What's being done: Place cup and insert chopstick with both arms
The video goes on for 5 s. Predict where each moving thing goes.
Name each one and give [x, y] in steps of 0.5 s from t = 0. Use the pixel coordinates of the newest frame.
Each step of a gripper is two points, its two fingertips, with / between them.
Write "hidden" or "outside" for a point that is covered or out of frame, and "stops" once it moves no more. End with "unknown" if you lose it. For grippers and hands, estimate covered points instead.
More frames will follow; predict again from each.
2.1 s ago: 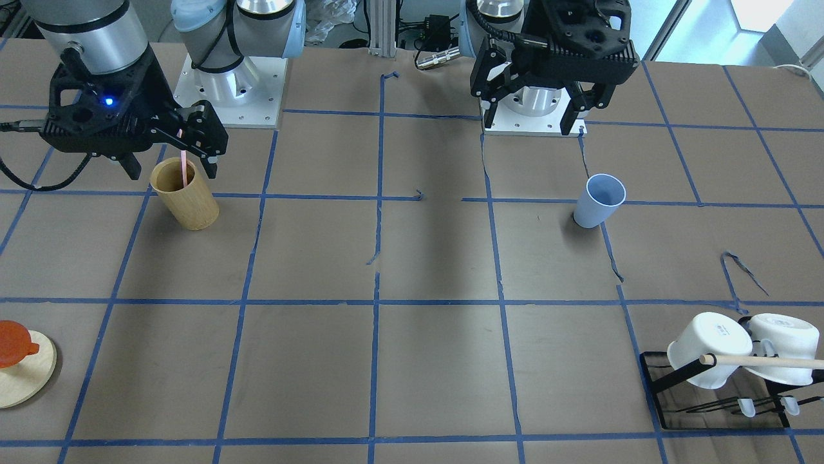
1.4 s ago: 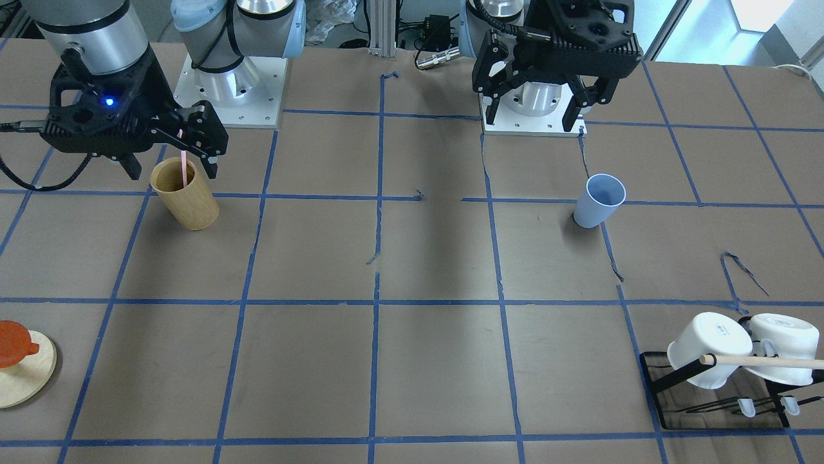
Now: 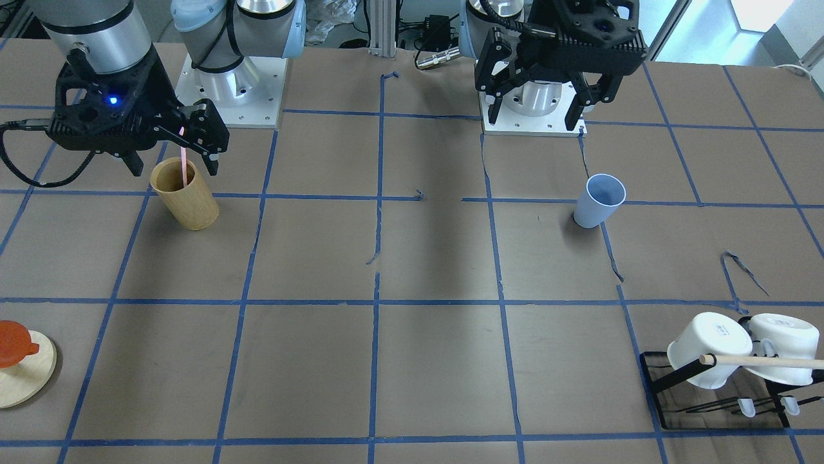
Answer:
light blue cup: [599, 201] [599, 201] [599, 201] [599, 201] [599, 201] [599, 201] [599, 201] [600, 204] [601, 207] [598, 209] [565, 211]
robot's left gripper: [565, 126]/[495, 121] [565, 126]/[495, 120] [565, 126]/[495, 120] [565, 130]/[496, 125] [569, 163]/[508, 158] [591, 193]/[539, 189] [605, 185]/[558, 183] [602, 178]/[562, 177] [584, 186]/[573, 185] [586, 194]/[584, 194] [550, 197]/[548, 197]
robot's right gripper: [212, 170]/[143, 170] [212, 158]/[145, 158] [211, 138]/[154, 132] [213, 136]/[161, 124] [213, 134]/[164, 120] [204, 131]/[157, 118] [199, 129]/[160, 118] [190, 124]/[176, 120] [185, 124]/[181, 123] [185, 126]/[181, 125] [176, 113]/[172, 112]

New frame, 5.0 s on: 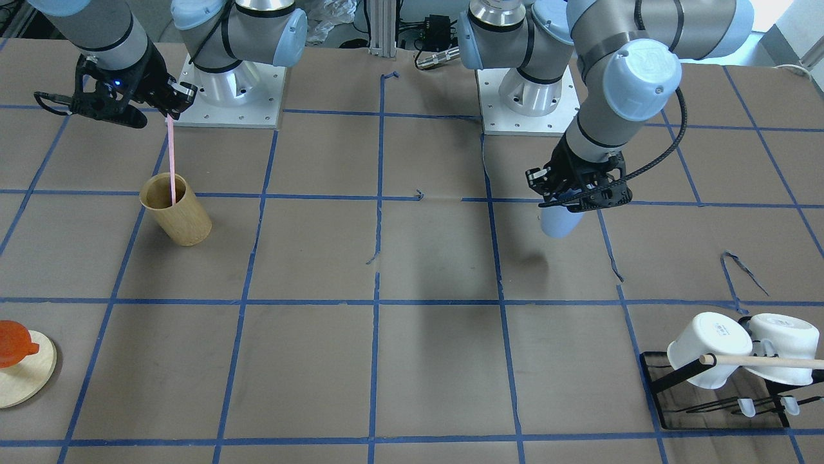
light blue cup: [564, 211] [469, 215] [428, 237] [395, 262] [364, 285] stops
pink chopstick: [173, 169] [167, 140] [165, 135] [163, 132] [164, 131] [178, 139] [191, 146] [208, 154] [280, 175] [319, 196] [340, 217]
robot's left gripper: [549, 197]/[547, 197] [453, 201]/[451, 201] [378, 229]/[376, 230] [357, 266]/[355, 267] [353, 268]/[345, 271] [368, 257]/[328, 275] [393, 204]/[334, 218] [476, 132]/[413, 126] [521, 137]/[458, 128] [570, 141]/[505, 136] [574, 141]/[509, 135]
robot's right gripper: [176, 113]/[171, 112] [169, 80]/[163, 79] [157, 64]/[151, 63] [164, 62]/[159, 61] [162, 67]/[156, 66] [161, 71]/[156, 71] [163, 74]/[158, 73] [213, 89]/[208, 88] [301, 118]/[296, 116] [344, 130]/[339, 128] [362, 151]/[358, 150]

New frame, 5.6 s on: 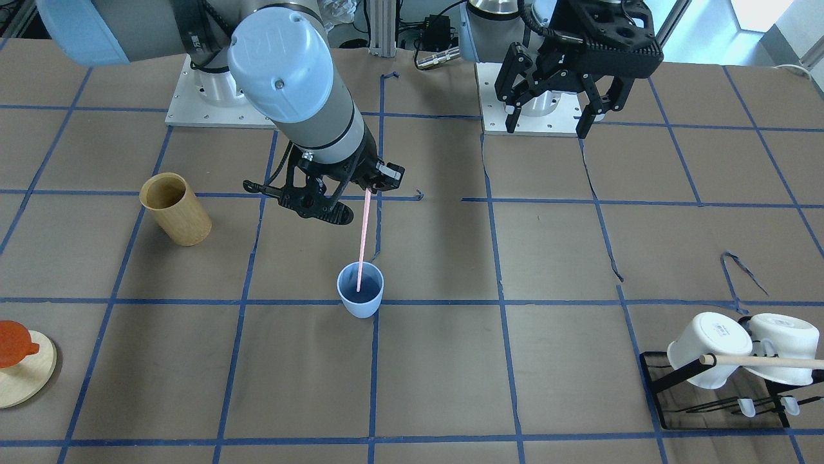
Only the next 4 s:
pink chopstick: [363, 241] [368, 250] [364, 255] stops
robot's right gripper: [373, 185]/[368, 183] [378, 196]/[373, 195] [380, 204]/[367, 200] [384, 210]/[329, 199] [278, 193]/[209, 193] [233, 160]/[161, 160] [221, 158]/[145, 162] [217, 156]/[141, 161] [210, 156]/[134, 160]

